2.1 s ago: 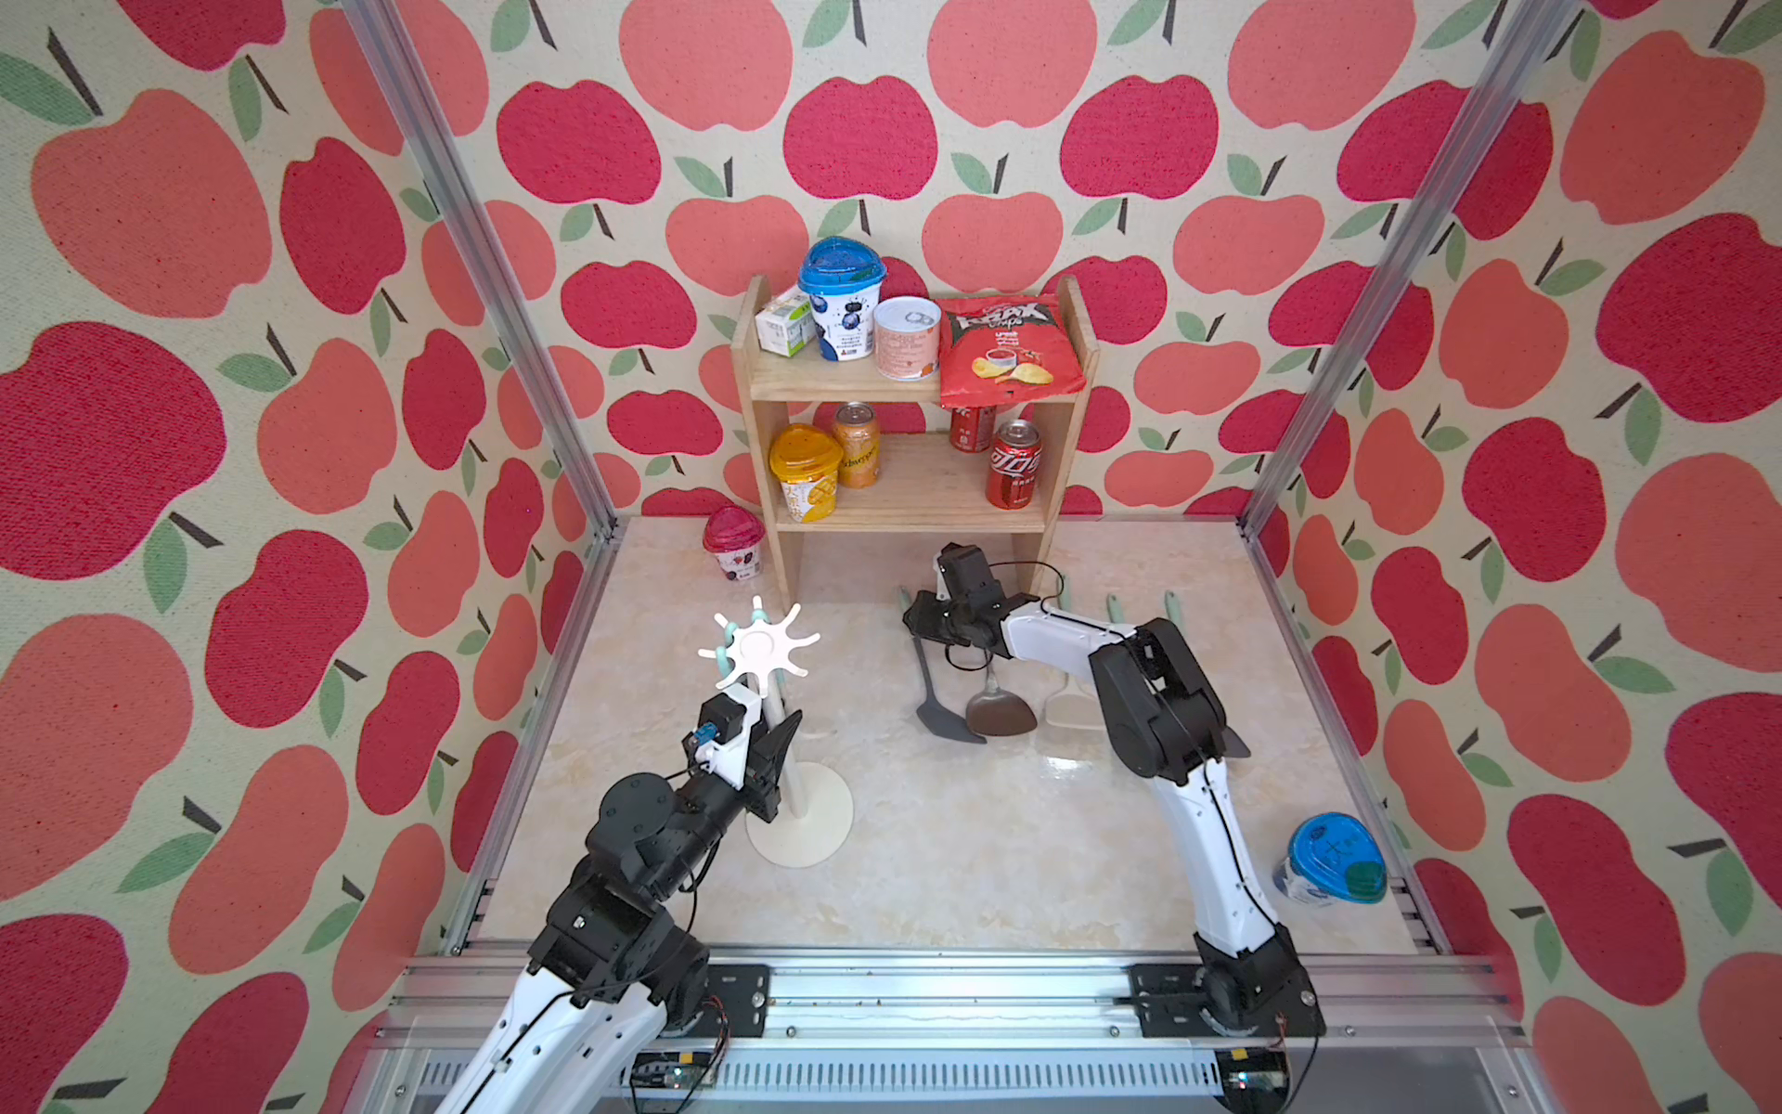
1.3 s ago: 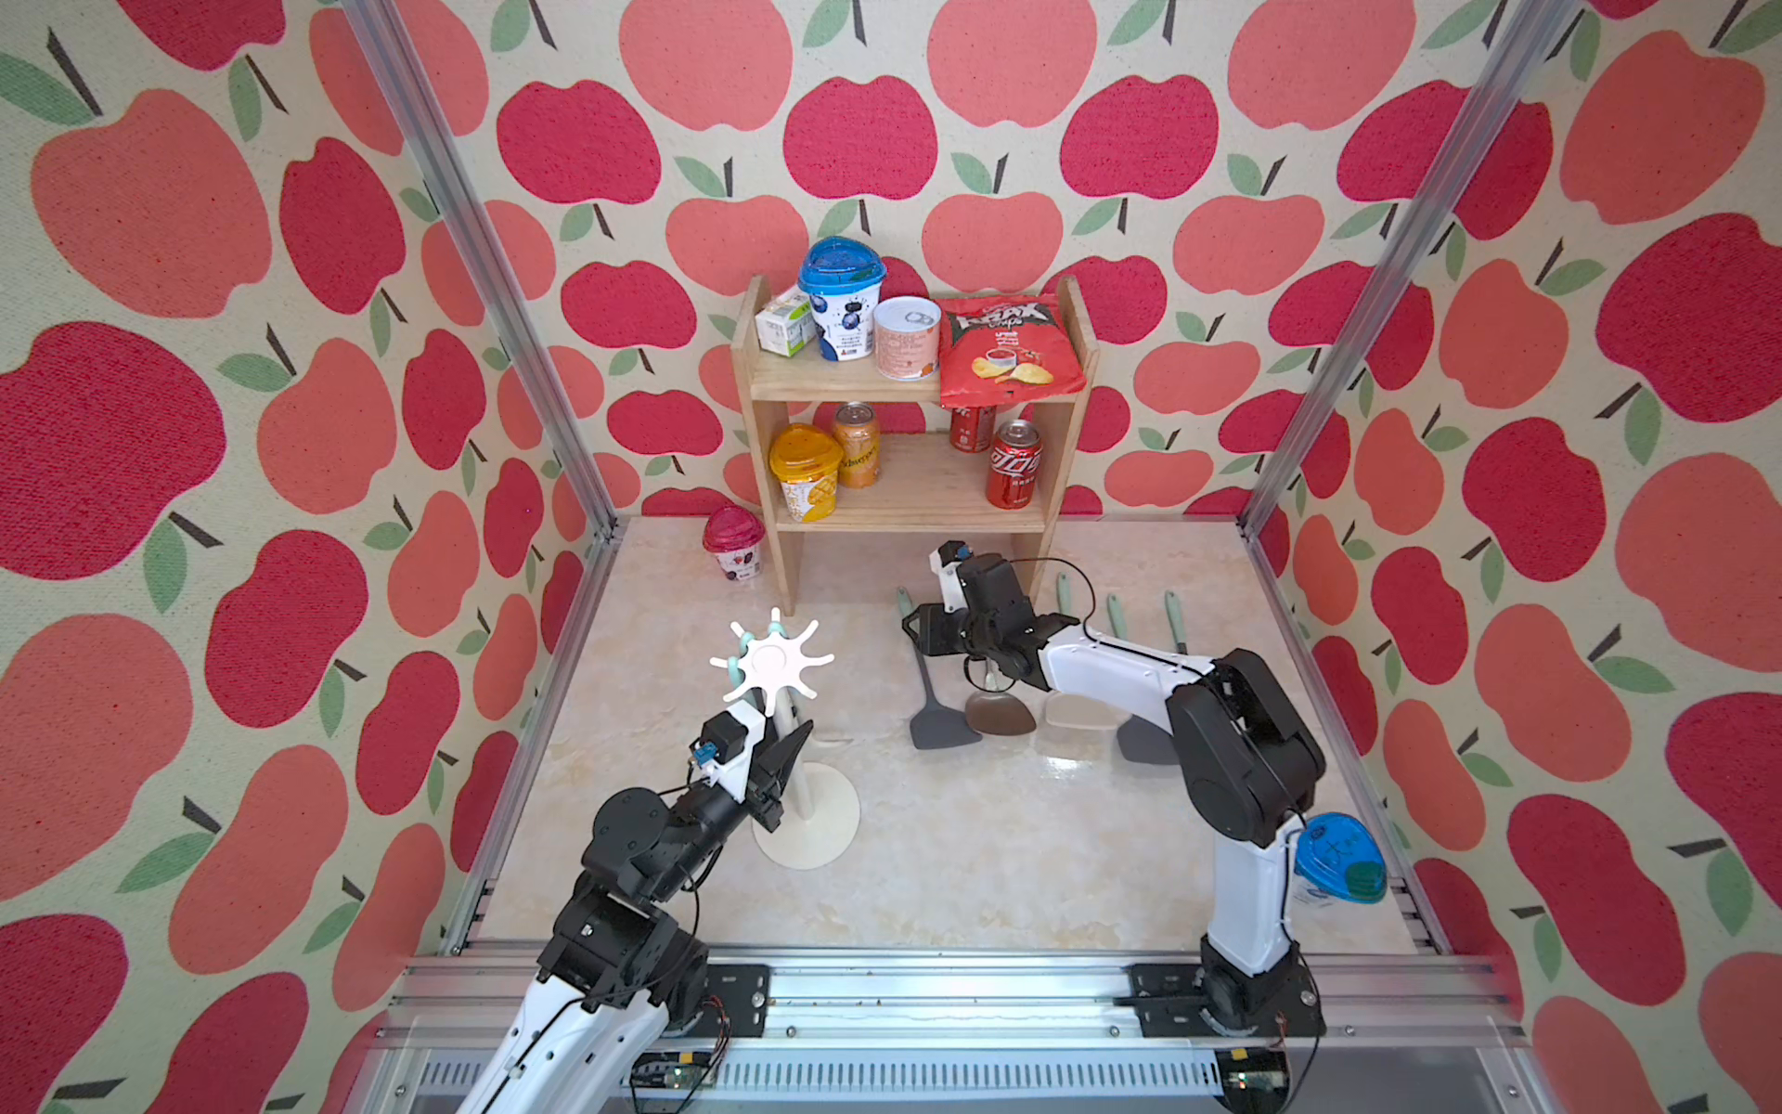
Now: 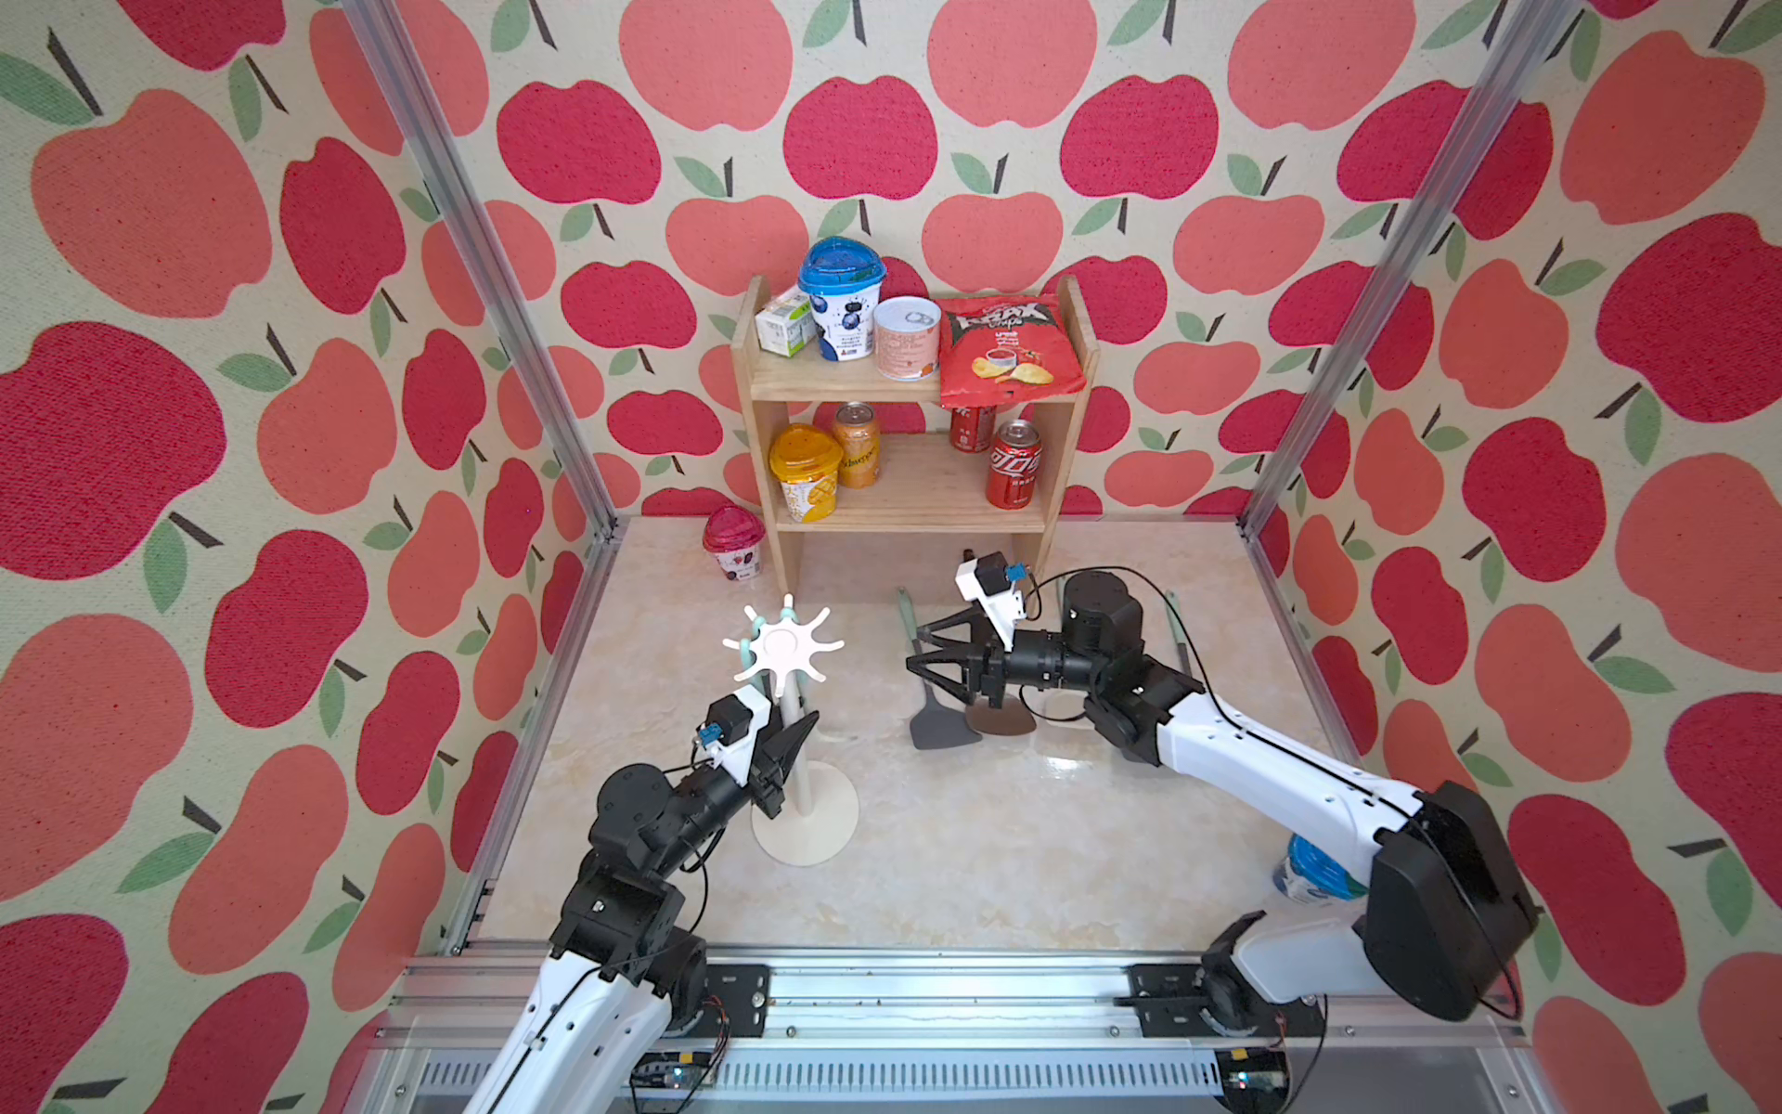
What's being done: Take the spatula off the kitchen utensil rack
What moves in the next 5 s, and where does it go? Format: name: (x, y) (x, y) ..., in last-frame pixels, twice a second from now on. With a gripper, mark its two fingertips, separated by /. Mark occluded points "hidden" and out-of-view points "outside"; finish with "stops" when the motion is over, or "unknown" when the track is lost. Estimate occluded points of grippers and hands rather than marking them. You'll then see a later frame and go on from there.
cream skimmer with mint handle: (805, 693) (799, 693) (799, 691) (799, 685) (799, 683) (799, 680) (801, 675) (804, 667) (825, 637) (847, 604) (861, 589)
robot's right gripper: (908, 660)/(918, 633) (905, 665)/(911, 634) (890, 663)/(893, 636) (839, 684)/(840, 654) (810, 684)/(808, 654) (796, 678)/(794, 652) (790, 676)/(789, 664) (792, 664)/(792, 657) (805, 623)/(807, 616) (829, 593)/(833, 587) (852, 529)/(857, 525)

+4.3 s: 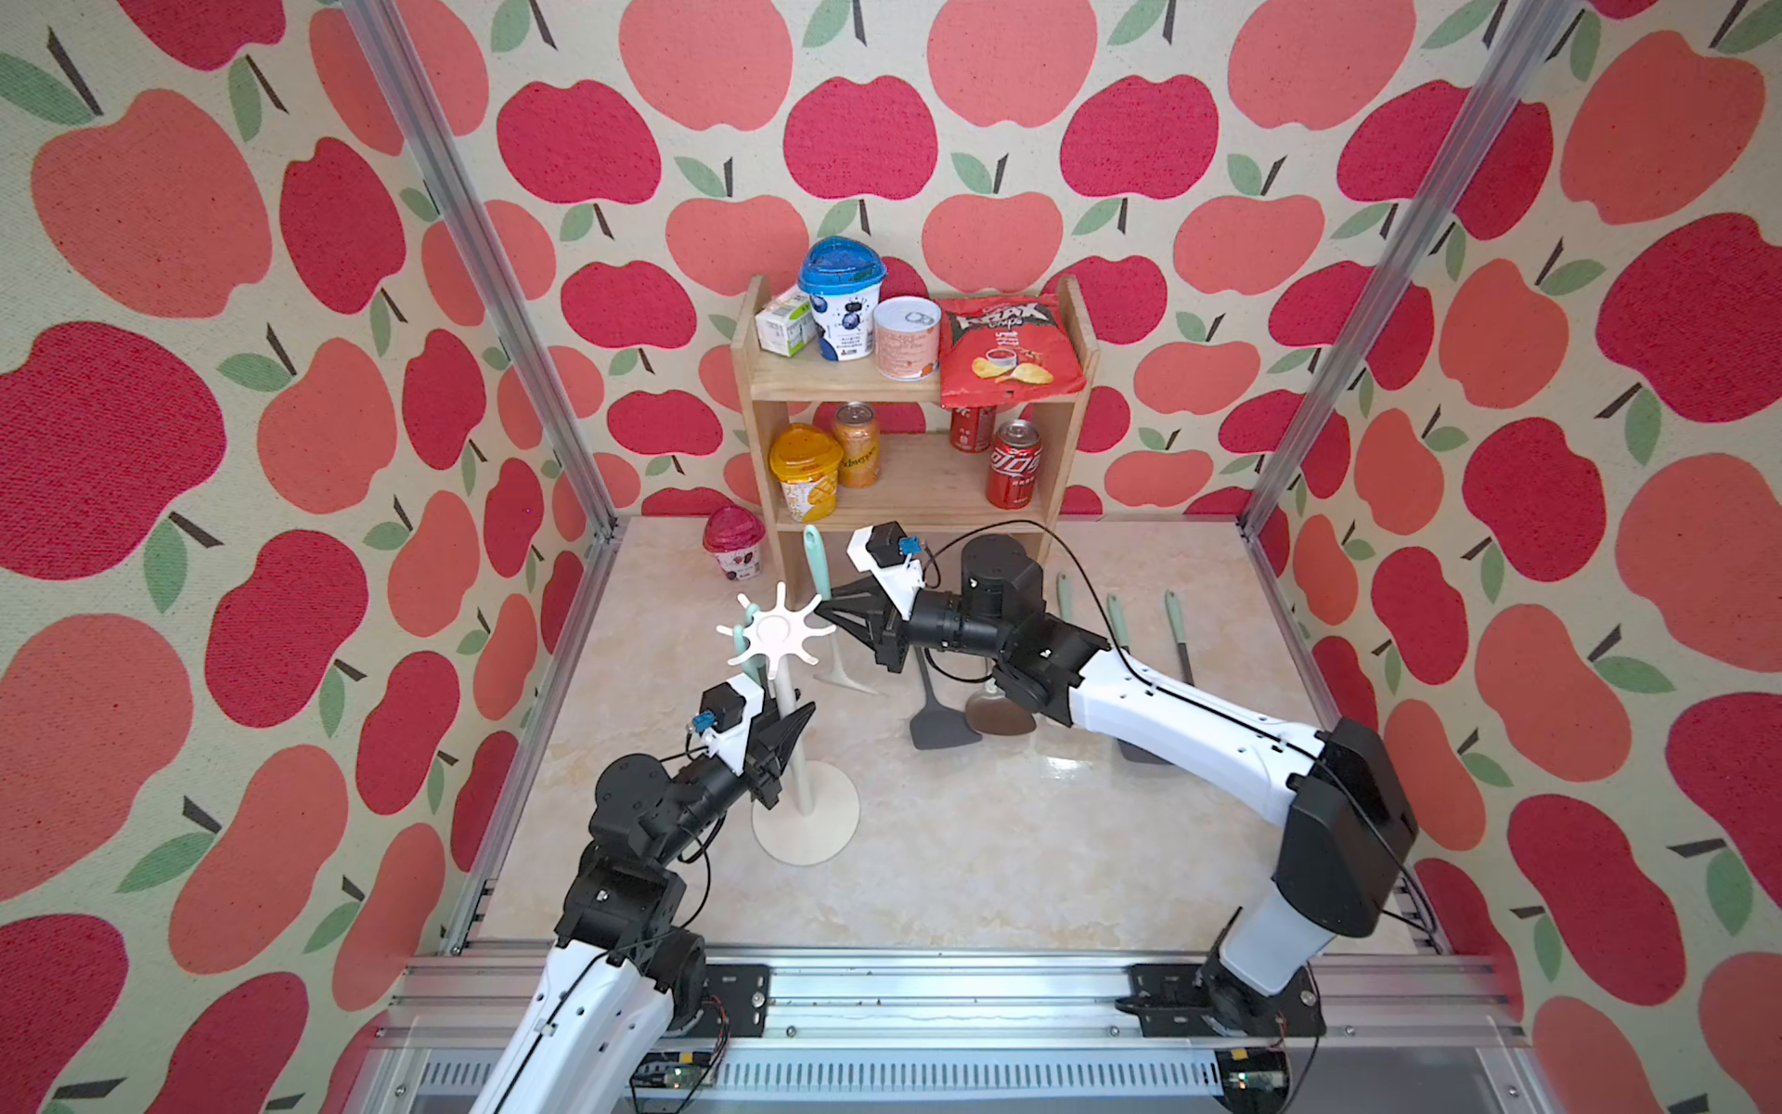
cream skimmer with mint handle: (838, 618) (860, 582) (863, 599) (861, 640) (860, 641) (860, 639) (863, 642) (871, 649) (883, 657) (874, 674) (873, 678)
robot's right gripper: (818, 604)/(821, 598) (843, 558)/(848, 553) (845, 558)/(851, 556) (841, 598)/(848, 596) (841, 593)/(847, 592) (839, 577)/(846, 576) (843, 596)/(849, 595) (846, 600)/(852, 598) (859, 609)/(865, 608) (847, 626)/(853, 625) (848, 631)/(854, 630)

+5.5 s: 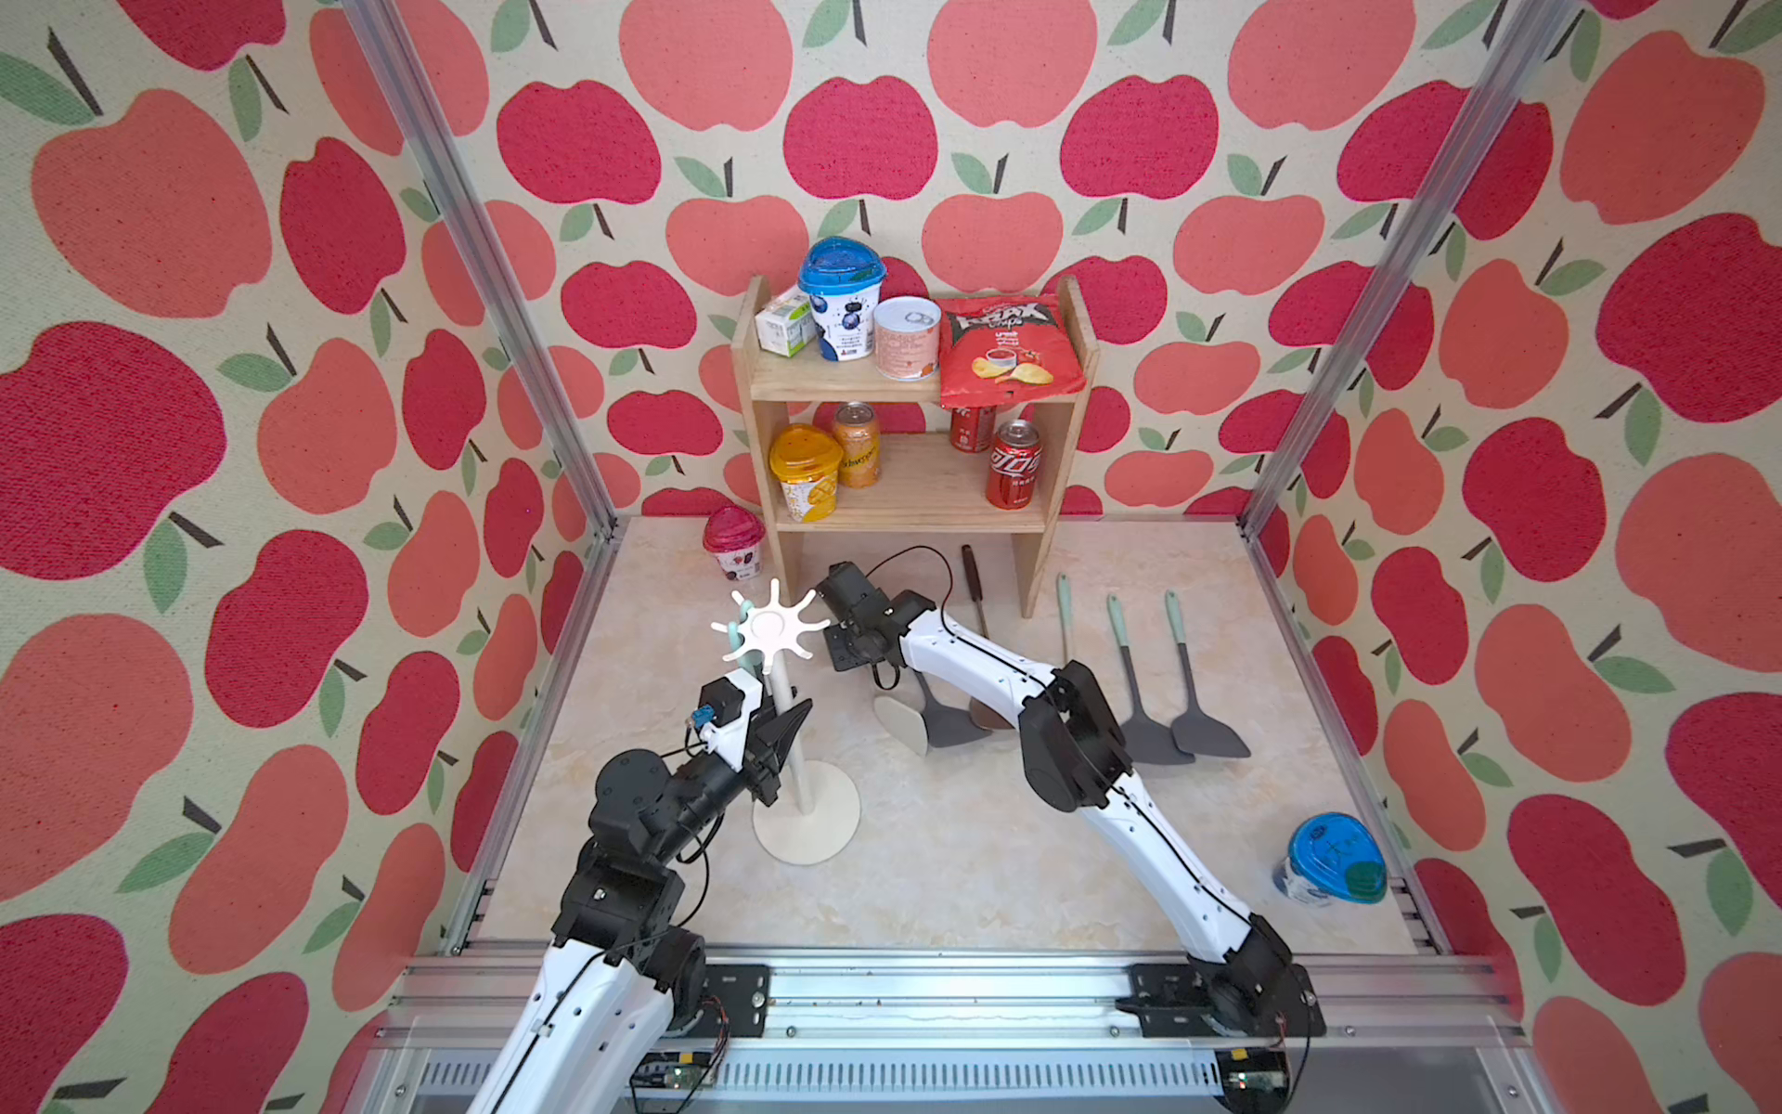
robot's right gripper: (848, 641)/(854, 639) (849, 642)/(855, 640) (844, 643)/(856, 640) (860, 638)/(866, 637) (874, 645)/(892, 642) (876, 668)/(900, 655) (856, 674)/(871, 642) (805, 666)/(815, 634) (785, 669)/(790, 635) (770, 683)/(772, 656) (772, 677)/(774, 661)

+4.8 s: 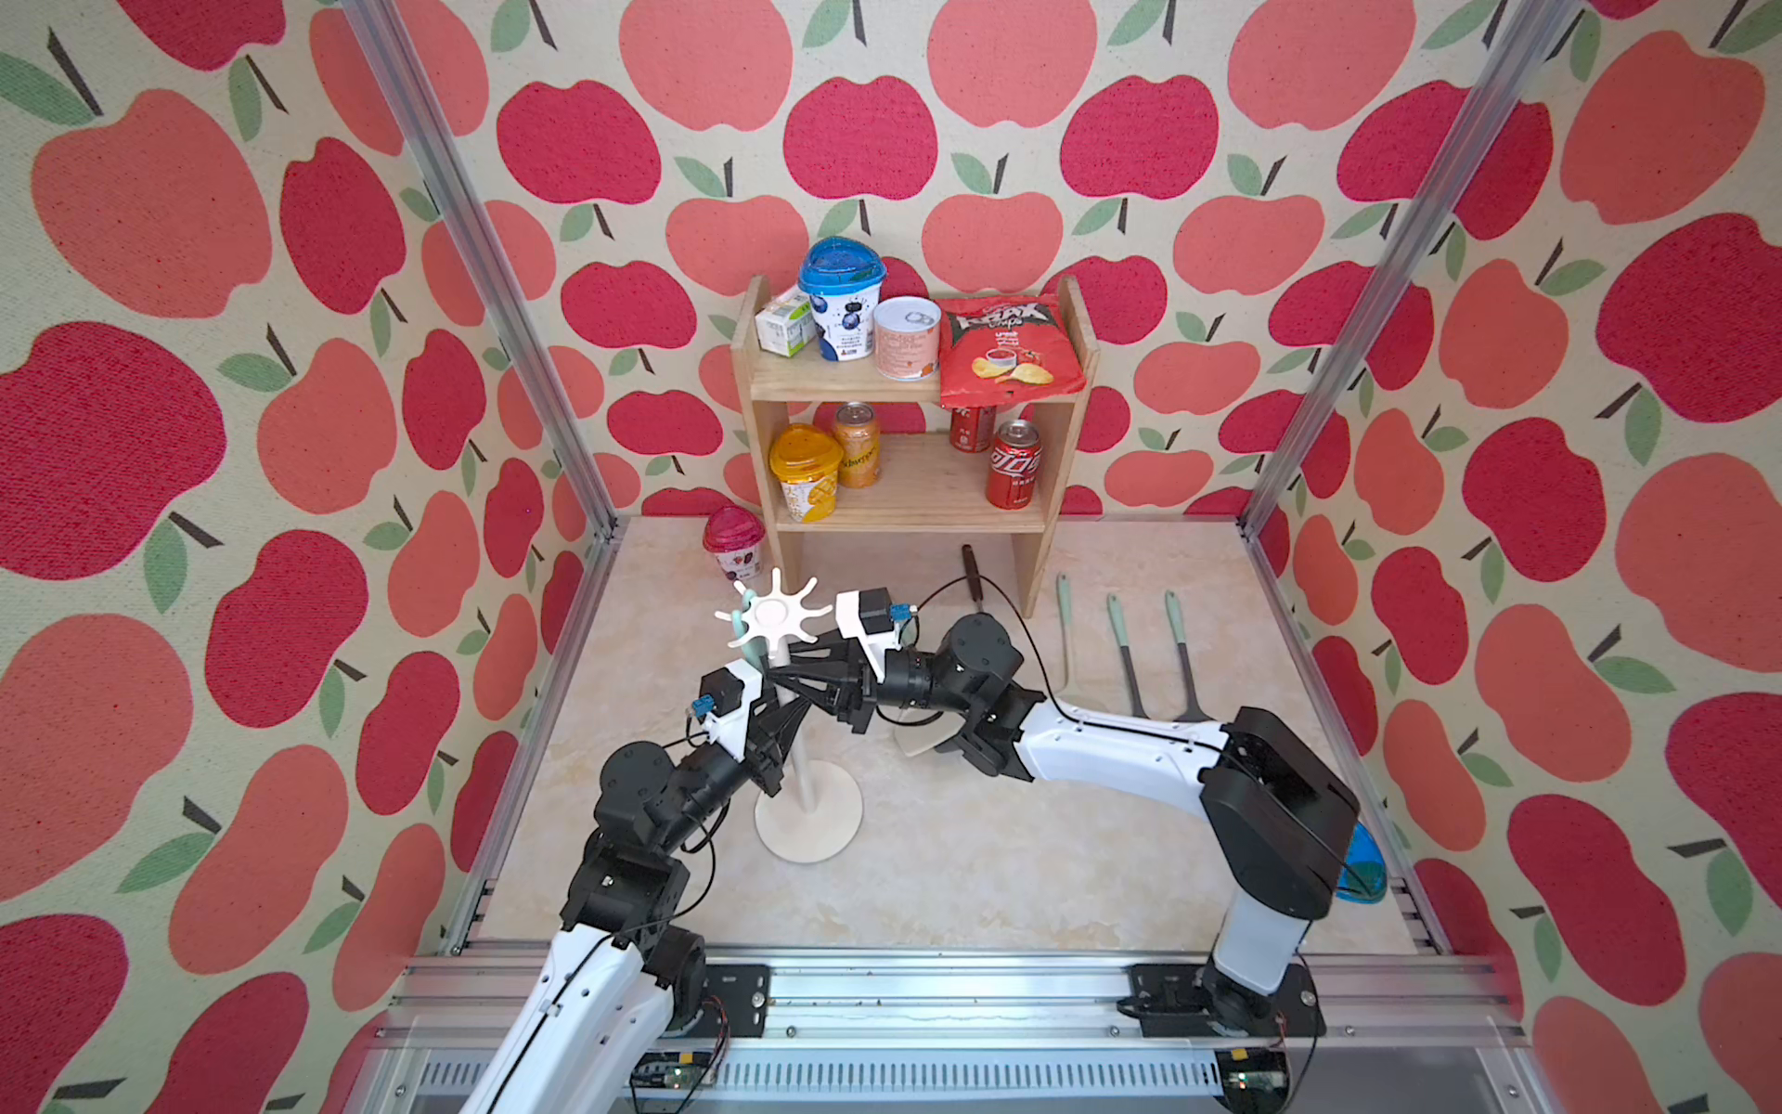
robot's left gripper: (799, 683)/(811, 693) (787, 691)/(808, 706) (758, 716)/(797, 741) (745, 710)/(787, 733) (732, 702)/(772, 727) (729, 689)/(772, 711) (734, 684)/(773, 704) (734, 684)/(764, 698) (754, 685)/(768, 692) (758, 687)/(767, 692) (736, 690)/(745, 694)
robot's right gripper: (772, 673)/(774, 658) (768, 689)/(770, 673) (768, 689)/(771, 673) (768, 688)/(771, 672) (768, 690)/(771, 669) (767, 704)/(775, 654) (788, 695)/(797, 635) (810, 723)/(818, 679) (799, 722)/(803, 691) (784, 726)/(788, 706) (779, 721)/(781, 707)

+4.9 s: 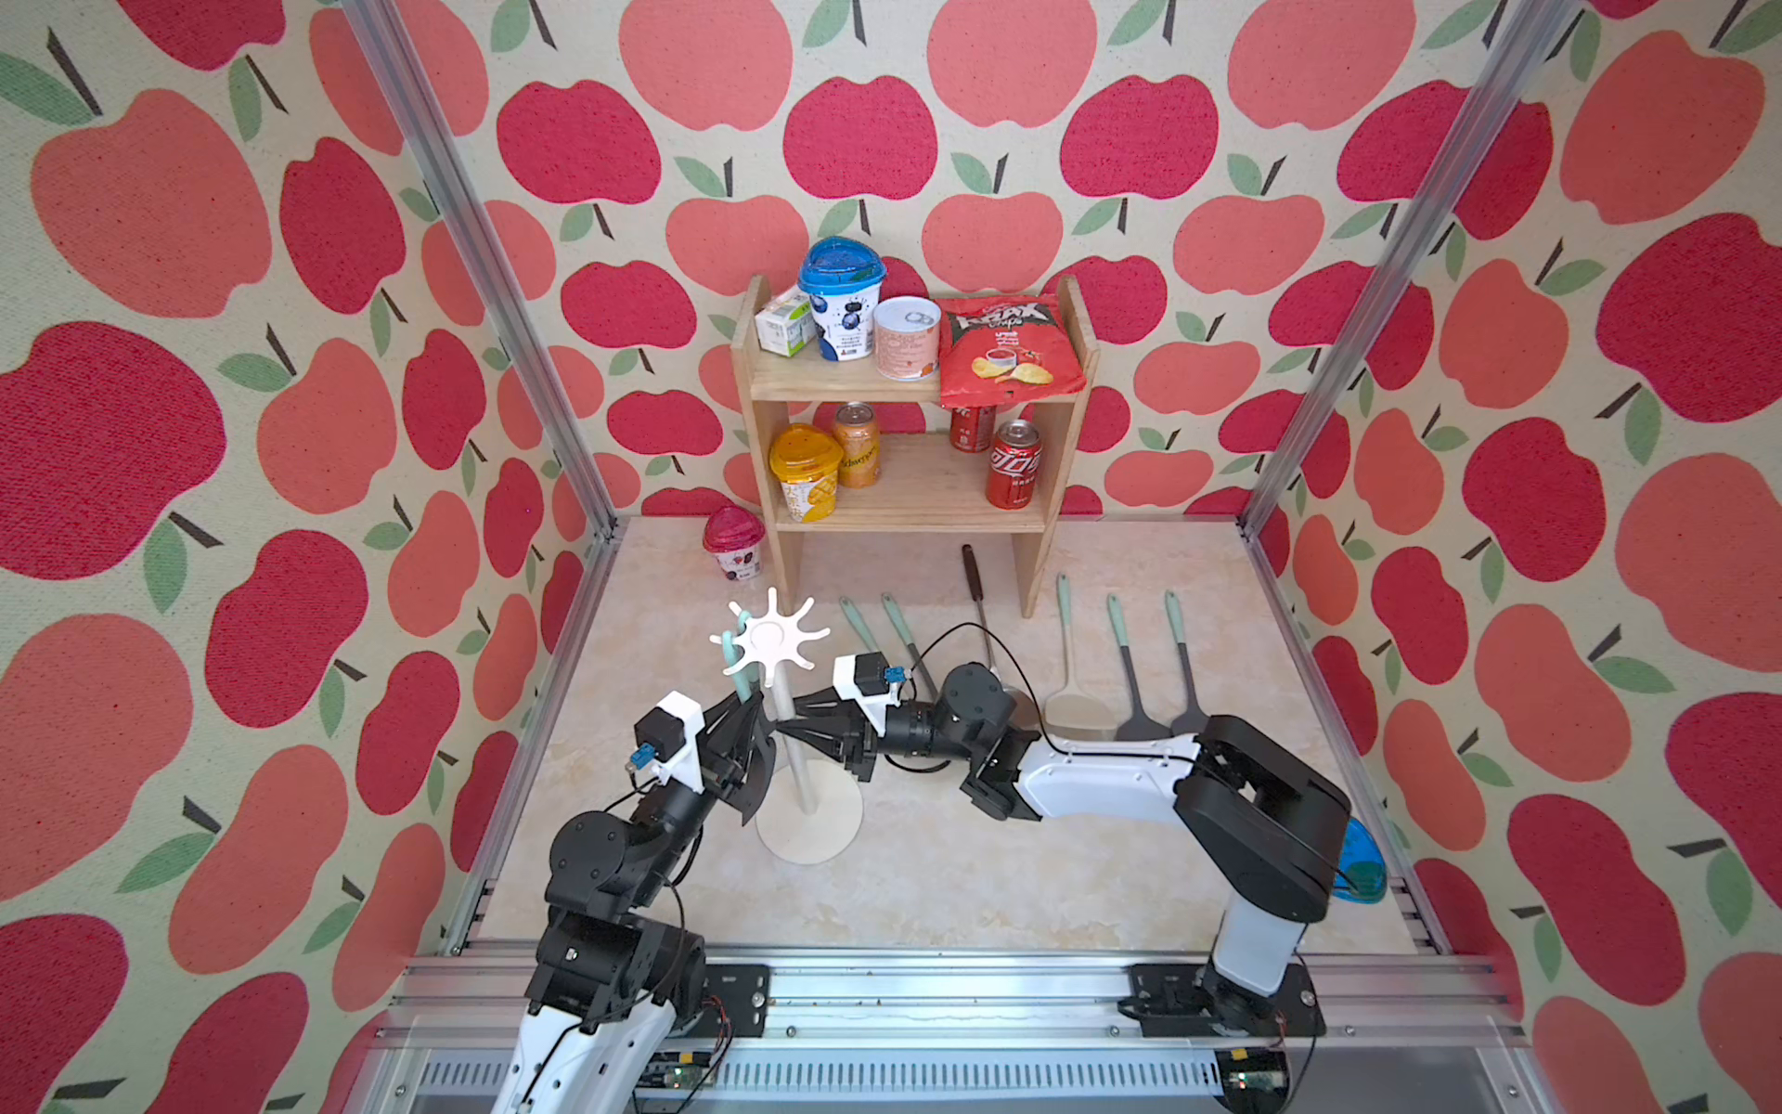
dark round skimmer with mint handle: (746, 738) (721, 734) (695, 734) (647, 676) (597, 583) (597, 566) (618, 580) (636, 608) (642, 638) (638, 665) (632, 691)
robot's left gripper: (748, 687)/(758, 692) (723, 690)/(733, 693) (692, 682)/(702, 683) (641, 633)/(651, 632) (567, 516)/(578, 515) (600, 509)/(610, 510) (632, 544)/(640, 546) (651, 600)/(659, 602) (652, 629)/(659, 631) (638, 644)/(645, 645) (634, 661)/(641, 663)

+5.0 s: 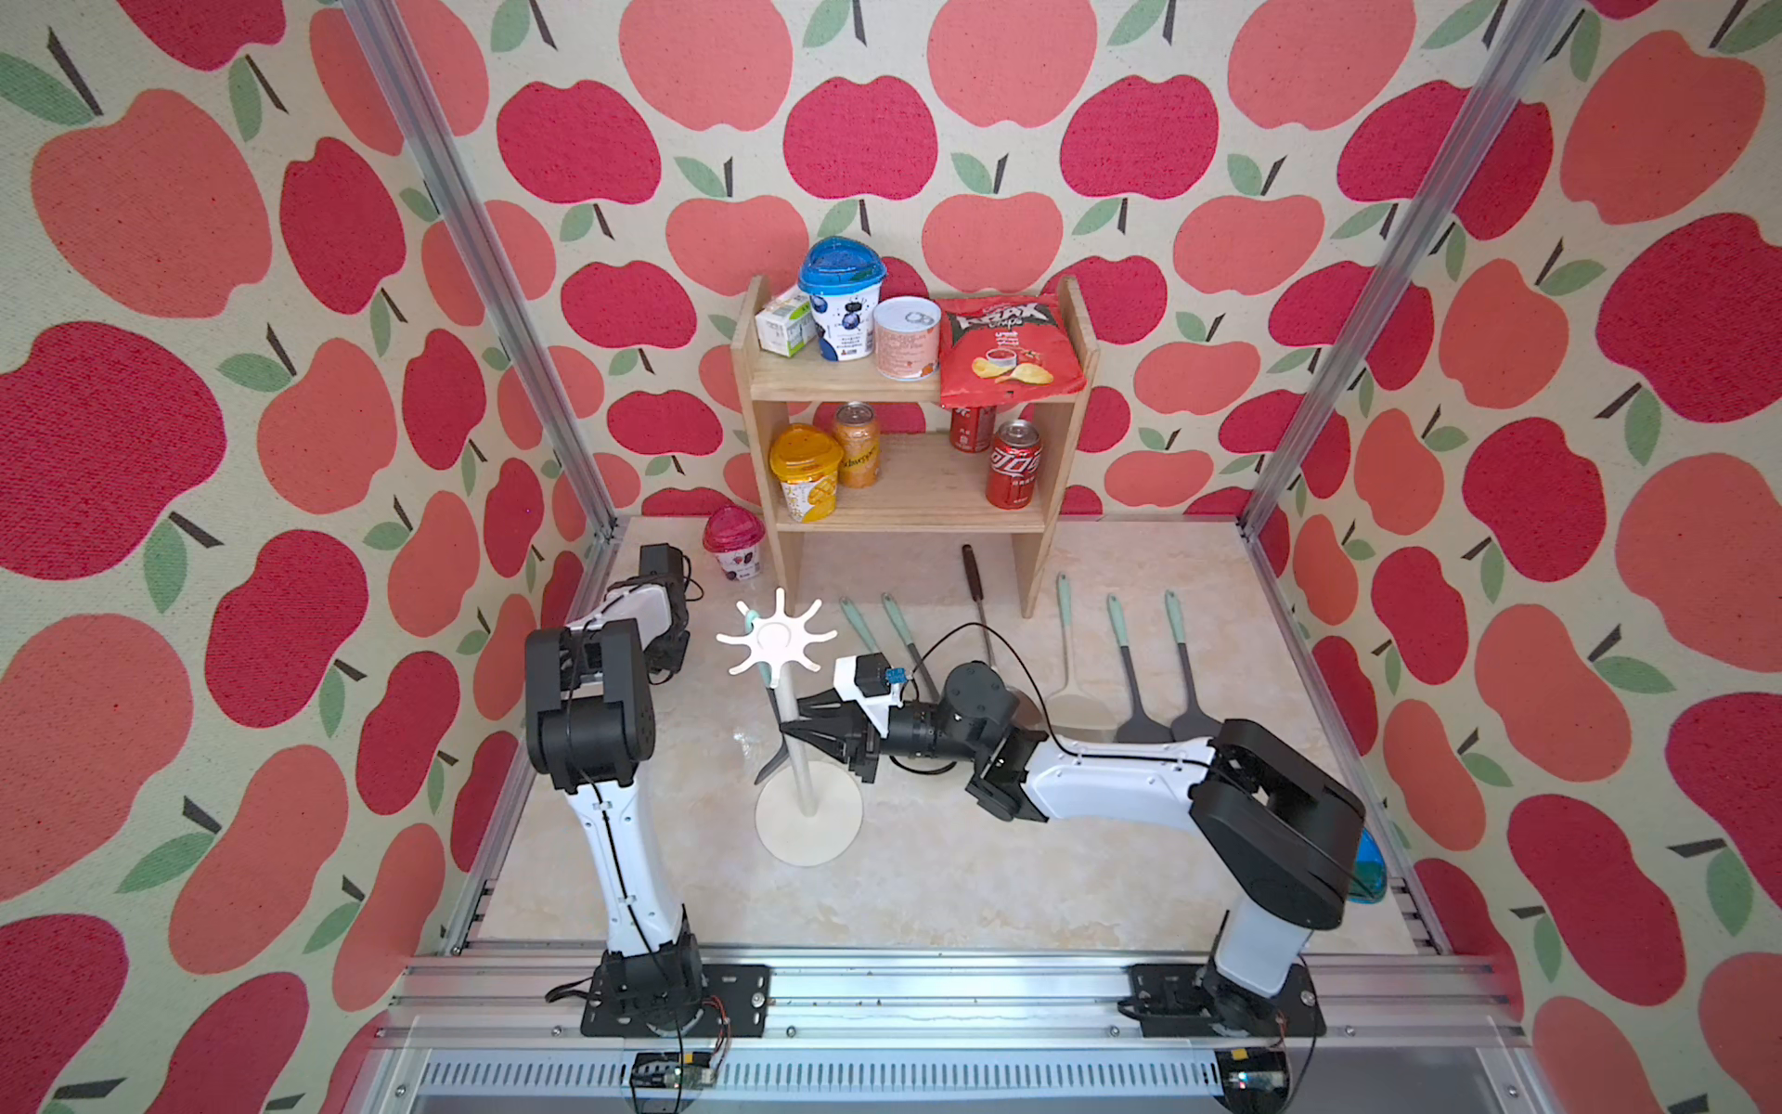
robot's left gripper: (634, 660)/(641, 662) (631, 651)/(638, 653) (627, 655)/(634, 657) (629, 659)/(636, 662) (629, 660)/(642, 665) (644, 656)/(667, 658) (667, 628)/(693, 623) (703, 652)/(740, 653) (718, 681)/(763, 691) (726, 682)/(775, 704) (737, 677)/(783, 699)

